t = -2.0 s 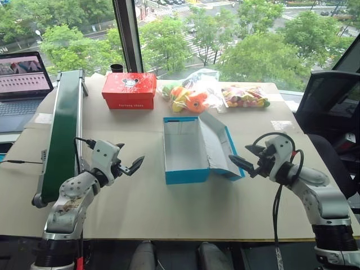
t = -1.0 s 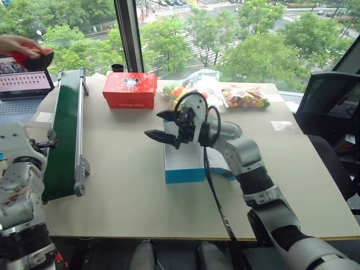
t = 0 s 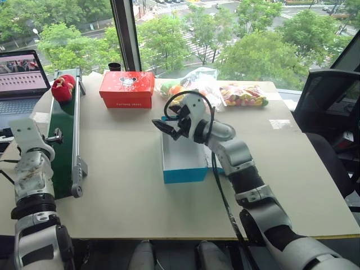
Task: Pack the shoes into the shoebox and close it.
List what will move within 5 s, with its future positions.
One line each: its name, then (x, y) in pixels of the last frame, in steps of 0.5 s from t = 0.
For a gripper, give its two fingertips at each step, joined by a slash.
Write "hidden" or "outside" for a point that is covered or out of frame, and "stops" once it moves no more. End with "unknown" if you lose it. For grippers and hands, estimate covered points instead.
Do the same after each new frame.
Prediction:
red shoe with yellow stripes: (64, 88) (61, 105) (60, 121) (68, 117) (149, 79) (166, 73) (163, 71) (186, 71) (190, 74) (172, 94) (189, 129)
left gripper: (27, 129)/(58, 129) (35, 133)/(64, 132) (42, 131)/(68, 131) (61, 121)/(79, 122) (138, 86)/(156, 91) (156, 79)/(175, 83) (152, 76)/(170, 80) (175, 79)/(194, 83) (180, 84)/(197, 89) (151, 103)/(172, 121) (146, 135)/(161, 158)
right gripper: (168, 106)/(152, 121) (170, 103)/(154, 117) (173, 103)/(156, 117) (177, 101)/(159, 114) (195, 66)/(191, 49) (210, 58)/(206, 39) (236, 60)/(231, 41) (200, 66)/(196, 53) (201, 69)/(197, 60) (180, 84)/(176, 79) (192, 113)/(187, 119)

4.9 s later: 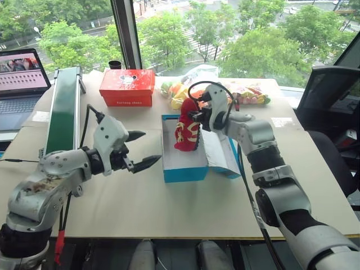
red shoe with yellow stripes: (188, 125) (190, 143) (188, 148) (187, 148) (187, 148) (187, 148) (187, 148) (187, 148) (187, 148) (188, 148) (190, 148)
red shoe with yellow stripes: hidden hidden hidden hidden (65, 69) (63, 79) (60, 95) (57, 112) (55, 130) (66, 124) (117, 75)
left gripper: (146, 133)/(161, 156) (145, 141)/(159, 166) (127, 134)/(145, 155) (57, 131)/(86, 136) (28, 143)/(60, 142) (29, 143)/(60, 141) (31, 133)/(61, 132) (33, 128)/(61, 128) (38, 126)/(63, 125) (53, 117)/(68, 117) (102, 69)/(116, 68)
right gripper: (192, 110)/(188, 115) (190, 125)/(184, 133) (183, 112)/(173, 122) (183, 111)/(171, 126) (172, 126)/(160, 143) (164, 124)/(151, 141) (165, 121)/(150, 138) (167, 120)/(152, 135) (168, 119)/(154, 133) (170, 115)/(156, 125) (174, 97)/(164, 88)

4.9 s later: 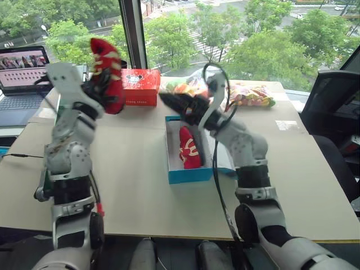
red shoe with yellow stripes: (109, 75) (148, 74) (163, 74) (165, 72) (168, 71) (171, 78) (167, 103) (168, 131) (167, 136) (171, 135) (174, 139)
left gripper: (93, 70)/(108, 69) (137, 68)/(150, 66) (152, 68)/(164, 66) (154, 67)/(166, 65) (156, 66)/(169, 63) (155, 71)/(172, 73) (116, 67)/(138, 77) (106, 70)/(127, 84) (109, 73)/(130, 87) (109, 74)/(130, 89) (104, 70)/(126, 85)
right gripper: (170, 101)/(159, 94) (187, 78)/(182, 65) (174, 83)/(169, 75) (174, 83)/(169, 76) (174, 84)/(169, 76) (178, 89)/(174, 83) (176, 107)/(172, 105) (176, 131)/(172, 132) (175, 135)/(171, 137) (179, 134)/(175, 135) (182, 139)/(178, 140)

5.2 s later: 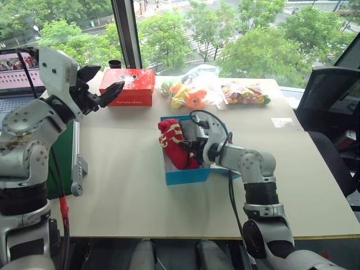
red shoe with yellow stripes: (189, 148) (195, 150) (202, 152) (195, 152) (196, 148) (197, 148) (194, 147) (191, 147) (192, 146) (196, 145) (192, 145)
red shoe with yellow stripes: (175, 143) (181, 148) (188, 154) (180, 152) (183, 147) (186, 145) (184, 145) (180, 147) (179, 150) (184, 149) (180, 149)
blue shoebox with hinged lid: (197, 150) (201, 148) (205, 147) (196, 146) (199, 144) (199, 144) (197, 144) (193, 143) (194, 142) (199, 140) (196, 136)
left gripper: (101, 67)/(124, 82) (100, 73)/(123, 87) (102, 77)/(124, 91) (105, 76)/(128, 90) (106, 76)/(129, 91) (107, 78)/(130, 93) (117, 104)/(134, 122) (119, 122)/(134, 141) (126, 126)/(139, 145) (141, 128)/(151, 147) (144, 128)/(152, 149)
right gripper: (182, 142)/(178, 144) (190, 148)/(186, 152) (200, 154)/(195, 160) (192, 152)/(189, 159) (192, 147)/(194, 162) (196, 141)/(191, 154) (194, 127)/(189, 135) (182, 134)/(187, 144) (185, 137)/(188, 142) (217, 124)/(213, 126) (229, 136)/(225, 138)

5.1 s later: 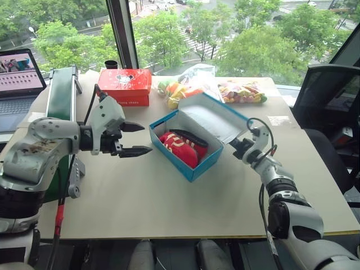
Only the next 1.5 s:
blue shoebox with hinged lid: (195, 136) (183, 144) stops
left gripper: (145, 128)/(152, 149) (139, 135)/(149, 154) (142, 145)/(153, 163) (146, 148)/(157, 166)
right gripper: (231, 138)/(227, 141) (203, 131)/(200, 131) (186, 149)/(183, 152) (189, 147)/(186, 150)

